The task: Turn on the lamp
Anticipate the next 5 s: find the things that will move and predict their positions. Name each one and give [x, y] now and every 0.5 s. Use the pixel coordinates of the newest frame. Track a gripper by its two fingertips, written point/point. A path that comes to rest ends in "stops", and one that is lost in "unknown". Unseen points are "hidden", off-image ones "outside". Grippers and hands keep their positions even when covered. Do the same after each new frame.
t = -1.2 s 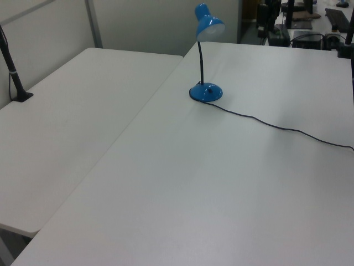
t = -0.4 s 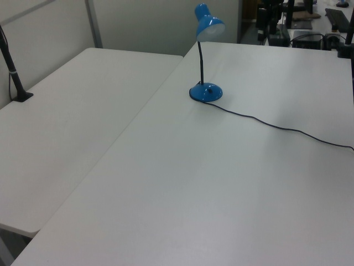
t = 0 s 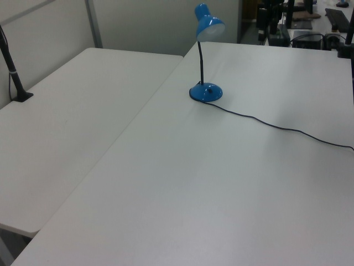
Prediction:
gripper: [272, 35]/[261, 41] [270, 39]/[264, 42] [266, 39]/[266, 39] [247, 40]/[247, 40] [241, 61]/[241, 61] [232, 77]/[232, 77] [220, 79]/[220, 79] [214, 82]/[213, 82] [210, 86]/[210, 86] stops

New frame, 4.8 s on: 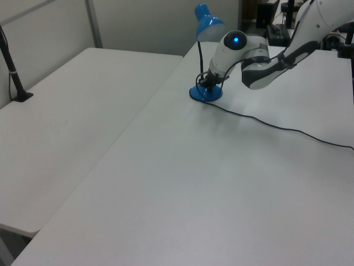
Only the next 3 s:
gripper: [209, 88]/[209, 88] [209, 87]/[208, 88] [207, 80]/[207, 80] [220, 77]/[219, 78] [236, 71]/[228, 72] [260, 54]/[247, 62] [274, 33]/[267, 41]

